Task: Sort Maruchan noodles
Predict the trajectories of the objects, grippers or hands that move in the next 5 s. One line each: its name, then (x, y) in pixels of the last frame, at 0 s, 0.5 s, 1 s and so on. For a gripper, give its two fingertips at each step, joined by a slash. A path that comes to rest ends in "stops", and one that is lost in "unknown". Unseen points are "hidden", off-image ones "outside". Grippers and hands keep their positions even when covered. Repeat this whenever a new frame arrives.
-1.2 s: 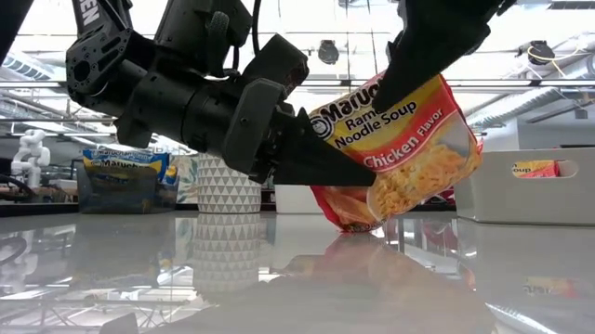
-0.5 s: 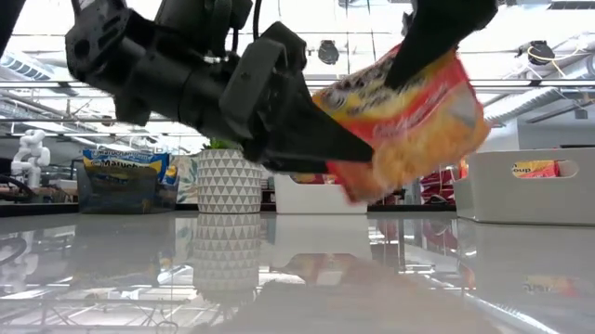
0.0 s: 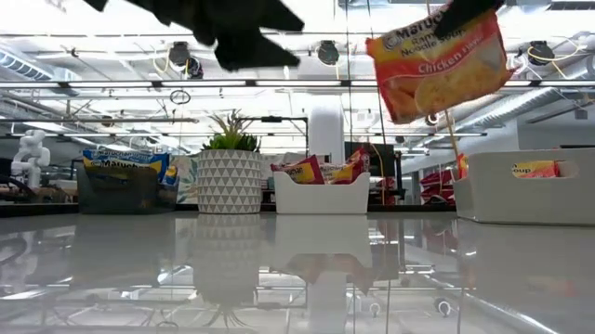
orange Maruchan chicken ramen packet: (440, 60) (469, 97) (498, 134) (521, 167) (531, 181) stops
robot's left gripper: (299, 65)/(302, 33) (280, 56)/(282, 21) (272, 70)/(275, 40) (275, 65)/(278, 32) (275, 41)/outside (202, 15)/outside (157, 41)/(156, 41) (157, 85)/(157, 85) (149, 109)/(149, 109) (142, 97)/(142, 97) (136, 79)/(136, 79)
robot's right gripper: (433, 33)/(432, 36) (470, 75)/(470, 77) (501, 94)/(501, 96) (505, 116)/(507, 117) (488, 92)/(494, 98) (436, 6)/(431, 13) (472, 33)/(472, 33) (494, 63)/(494, 63) (508, 76)/(508, 76) (507, 62)/(507, 62) (507, 62)/(507, 62)

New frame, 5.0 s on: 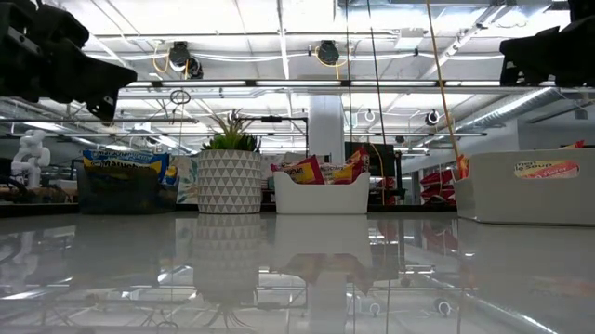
robot's left gripper: (136, 79)/(136, 79) (140, 84)/(140, 83) (143, 85)/(143, 85) (148, 88)/(148, 88) (151, 89)/(151, 89) (149, 90)/(149, 90) (150, 83)/(150, 83) stops
robot's right gripper: (507, 62)/(507, 62) (512, 71)/(511, 71) (490, 74)/(490, 74) (471, 91)/(471, 91) stops

